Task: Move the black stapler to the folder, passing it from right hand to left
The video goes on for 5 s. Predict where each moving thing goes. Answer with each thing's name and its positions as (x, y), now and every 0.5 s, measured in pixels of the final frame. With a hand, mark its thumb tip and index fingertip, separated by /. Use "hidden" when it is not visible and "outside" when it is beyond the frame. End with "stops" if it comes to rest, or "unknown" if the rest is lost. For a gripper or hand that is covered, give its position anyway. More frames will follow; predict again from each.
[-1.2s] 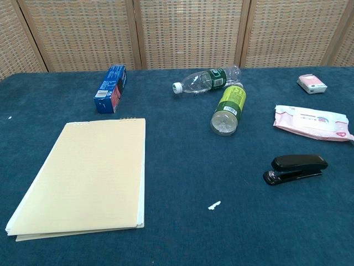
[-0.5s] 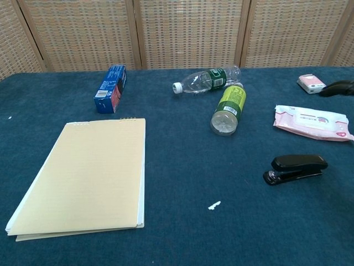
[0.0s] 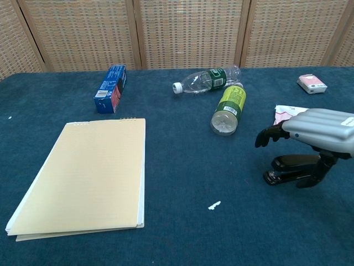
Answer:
black stapler: (295, 168) (295, 168) (290, 164) (229, 145) (177, 166) (171, 180) (176, 180) stops
right robot hand: (297, 186)/(256, 146) (301, 182)/(275, 157) (295, 172)/(278, 152) (239, 152)/(214, 136) (187, 168)/(160, 156) (180, 179)/(151, 173) (195, 166)/(152, 157) (233, 131)/(166, 103) outside outside outside
left robot hand: outside outside outside outside outside outside outside outside outside (77, 135)/(138, 66) (106, 149)/(172, 101)

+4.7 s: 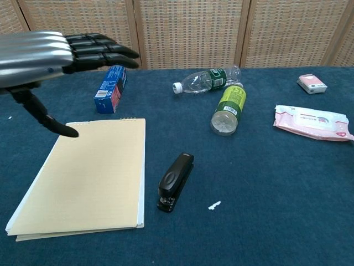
black stapler: (176, 181) (176, 181) (176, 181) (176, 181) (176, 181) (175, 179) (169, 171) (140, 145) (93, 144) (69, 164) (71, 173)
left robot hand: (77, 135)/(138, 66) (126, 159)/(194, 124) (148, 178)/(219, 165) (157, 187)/(219, 184) (159, 191)/(209, 191) (162, 192)/(201, 193) (162, 182)/(192, 185) (134, 155)/(161, 157) (84, 155)/(112, 156) (57, 172)/(85, 175) (56, 178)/(90, 181)

